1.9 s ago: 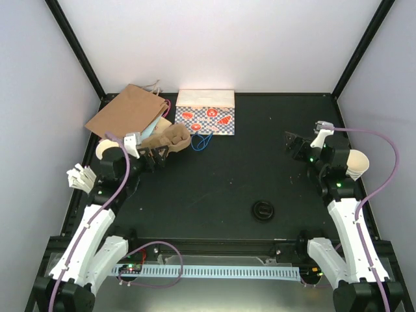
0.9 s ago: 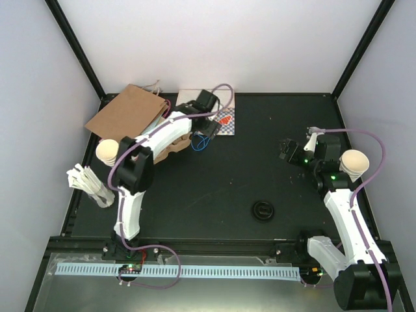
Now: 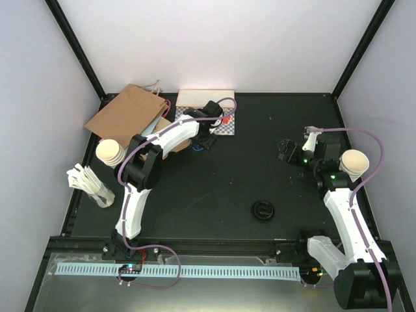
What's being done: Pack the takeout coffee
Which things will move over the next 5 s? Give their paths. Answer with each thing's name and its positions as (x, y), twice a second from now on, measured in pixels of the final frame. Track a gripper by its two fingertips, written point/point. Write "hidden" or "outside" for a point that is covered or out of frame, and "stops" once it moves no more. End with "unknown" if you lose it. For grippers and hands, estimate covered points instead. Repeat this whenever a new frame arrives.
checkered paper bag with blue handles: (205, 113) (205, 113) (221, 122) (228, 129) (230, 136) (232, 142) (235, 145) (237, 147) (237, 149) (237, 153) (239, 154)
robot's left gripper: (197, 139)/(208, 146) (202, 148)/(205, 149) (216, 137)/(216, 137) (227, 134)/(228, 134) (229, 130)/(229, 131) (233, 140)/(233, 140) (244, 144)/(244, 144) (247, 143)/(247, 143) (248, 142)/(248, 141) (233, 147)/(242, 150) (231, 153)/(241, 168)
robot's right gripper: (275, 143)/(295, 149) (275, 142)/(295, 148) (270, 144)/(288, 149) (253, 133)/(273, 130) (262, 122)/(286, 118) (255, 130)/(273, 138) (251, 139)/(260, 153) (250, 138)/(253, 149) (247, 141)/(247, 148) (248, 150)/(248, 150) (250, 151)/(250, 151)

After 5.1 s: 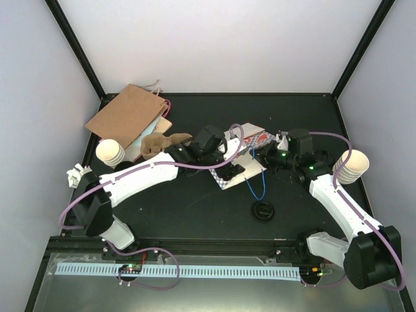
checkered paper bag with blue handles: (239, 154) (240, 153) (237, 153) (236, 154) (238, 155) (240, 155) (243, 156) (245, 157) (246, 158) (246, 158) (246, 162)
robot's left gripper: (233, 153)/(243, 170) (237, 153)/(240, 157) (235, 154)/(235, 154) (237, 154)/(237, 154) (238, 153)/(238, 153) (239, 153)/(239, 153) (240, 153)/(240, 153) (241, 156)/(241, 156) (244, 156)/(244, 156) (246, 156)/(246, 156) (241, 165)/(241, 165)
robot's right gripper: (250, 152)/(251, 152) (251, 152)/(252, 153) (259, 146)/(260, 149) (256, 144)/(262, 150) (248, 155)/(256, 158) (251, 150)/(261, 153) (257, 134)/(269, 137) (270, 128)/(282, 129) (265, 123)/(277, 123) (259, 125)/(269, 123) (264, 116)/(276, 116)

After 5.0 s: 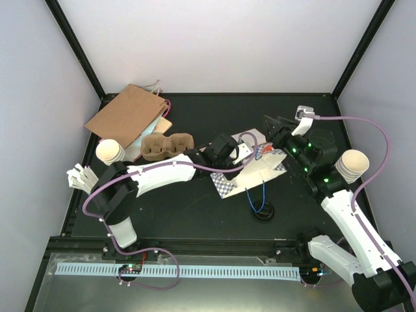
checkered paper bag with blue handles: (246, 162) (246, 162) (247, 160) (249, 159) (251, 158) (254, 159) (257, 162) (255, 152) (261, 148) (251, 148) (248, 149)
robot's left gripper: (241, 164)/(241, 164) (242, 162)/(242, 162) (243, 162)/(243, 162) (246, 158)/(246, 158) (248, 158)/(248, 158) (249, 157)/(249, 157) (232, 146)/(245, 160) (205, 135)/(227, 150) (219, 144)/(230, 165) (207, 117)/(223, 132) (199, 124)/(217, 135)
robot's right gripper: (264, 118)/(277, 118) (275, 132)/(285, 144) (261, 144)/(263, 161) (263, 144)/(258, 162) (264, 135)/(256, 151) (265, 142)/(265, 142) (271, 138)/(271, 139) (271, 128)/(271, 128) (273, 129)/(273, 129) (260, 123)/(260, 123) (252, 149)/(252, 149)

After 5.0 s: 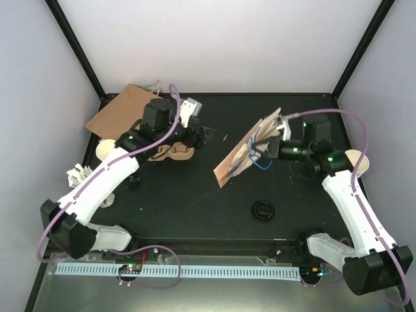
checkered paper bag with blue handles: (248, 148) (248, 154) (247, 160) (258, 164) (260, 164) (260, 164) (260, 164) (260, 164) (257, 163) (258, 164) (259, 166)
robot's left gripper: (198, 122)/(216, 133) (217, 138)/(233, 152) (216, 137)/(231, 145) (215, 137)/(229, 143) (223, 148)/(232, 151) (232, 151)/(237, 152) (234, 150)/(237, 151) (235, 152)/(235, 152) (226, 140)/(226, 140) (225, 144)/(225, 144) (214, 142)/(223, 142)
robot's right gripper: (252, 146)/(252, 146) (272, 166)/(272, 166) (276, 168)/(276, 168) (291, 171)/(291, 171) (293, 171)/(293, 171) (293, 172)/(293, 172) (293, 172)/(293, 172) (293, 172)/(293, 172) (300, 162)/(300, 162) (302, 162)/(303, 162) (283, 143)/(283, 143)

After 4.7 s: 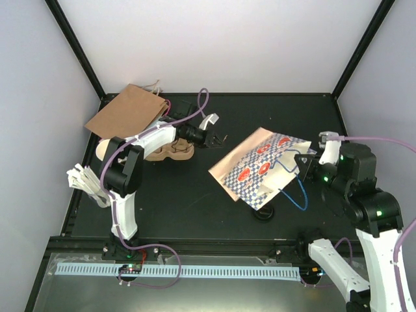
checkered paper bag with blue handles: (259, 168) (259, 164) (259, 161) (259, 158) (253, 151) (251, 142) (246, 141) (249, 143) (258, 145) (262, 144) (261, 141)
robot's left gripper: (222, 146)/(224, 145) (207, 130)/(221, 133) (198, 117)/(214, 131) (233, 122)/(248, 143) (239, 132)/(244, 138) (231, 133)/(231, 133) (231, 129)/(231, 129) (232, 131)/(232, 131) (237, 129)/(237, 129) (238, 133)/(238, 133) (228, 129)/(228, 129)
robot's right gripper: (296, 156)/(296, 156) (279, 136)/(279, 136) (273, 123)/(273, 123) (263, 121)/(263, 121) (261, 119)/(261, 119) (265, 128)/(272, 129) (249, 132)/(252, 132) (250, 139)/(250, 139) (248, 142)/(248, 142) (249, 140)/(249, 140) (254, 140)/(254, 140)

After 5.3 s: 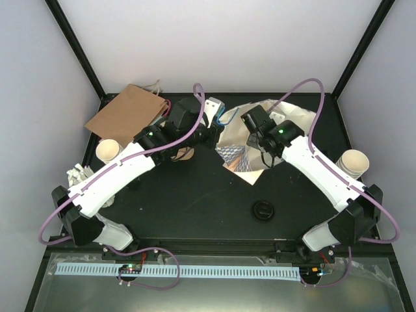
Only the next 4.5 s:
checkered paper bag with blue handles: (261, 139) (250, 132) (235, 130) (239, 134) (246, 139) (245, 149) (242, 162) (240, 170) (238, 172) (237, 174)
robot's left gripper: (221, 127)/(221, 127) (211, 121)/(211, 121) (213, 122)/(213, 122) (218, 124)/(218, 124) (226, 125)/(226, 125) (229, 130)/(229, 130) (227, 144)/(227, 144) (224, 155)/(224, 155) (227, 160)/(227, 160) (221, 157)/(221, 157)
robot's right gripper: (264, 139)/(264, 139) (274, 138)/(274, 138) (268, 140)/(268, 140) (277, 134)/(278, 134) (258, 127)/(258, 127) (241, 142)/(241, 142) (240, 155)/(240, 155) (241, 160)/(241, 160) (234, 164)/(234, 164) (229, 176)/(229, 176)

